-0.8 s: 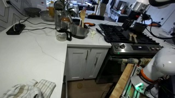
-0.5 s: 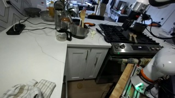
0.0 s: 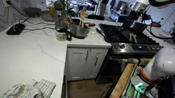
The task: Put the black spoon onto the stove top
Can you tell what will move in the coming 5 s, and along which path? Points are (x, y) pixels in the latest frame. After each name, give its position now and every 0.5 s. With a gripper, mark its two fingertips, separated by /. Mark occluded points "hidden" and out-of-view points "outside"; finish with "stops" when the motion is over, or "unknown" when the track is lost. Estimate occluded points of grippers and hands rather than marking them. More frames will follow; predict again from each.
black spoon: (103, 35) (103, 35) (103, 35) (103, 35) (103, 35) (103, 35) (103, 35) (104, 34) (108, 30) (119, 26) (129, 25)
gripper: (125, 31)/(121, 32) (125, 31)/(121, 32) (120, 27)/(115, 27) (114, 29)/(109, 28) (109, 31)/(104, 30) (106, 34)/(101, 33) (104, 35)/(100, 35) (102, 35)/(101, 35) (105, 31)/(104, 30) (118, 25)/(117, 24) (128, 25)/(127, 25)

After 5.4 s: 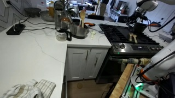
black spoon: (129, 26) (130, 27) (130, 28) (128, 30) (127, 32) (125, 33) stops
gripper: (128, 26)/(126, 25) (128, 26)/(127, 26) (129, 29)/(127, 29) (128, 31)/(126, 31) (126, 32)/(125, 32) (124, 33)/(123, 32) (125, 32)/(122, 32) (128, 29)/(122, 28) (129, 26)/(124, 25) stops

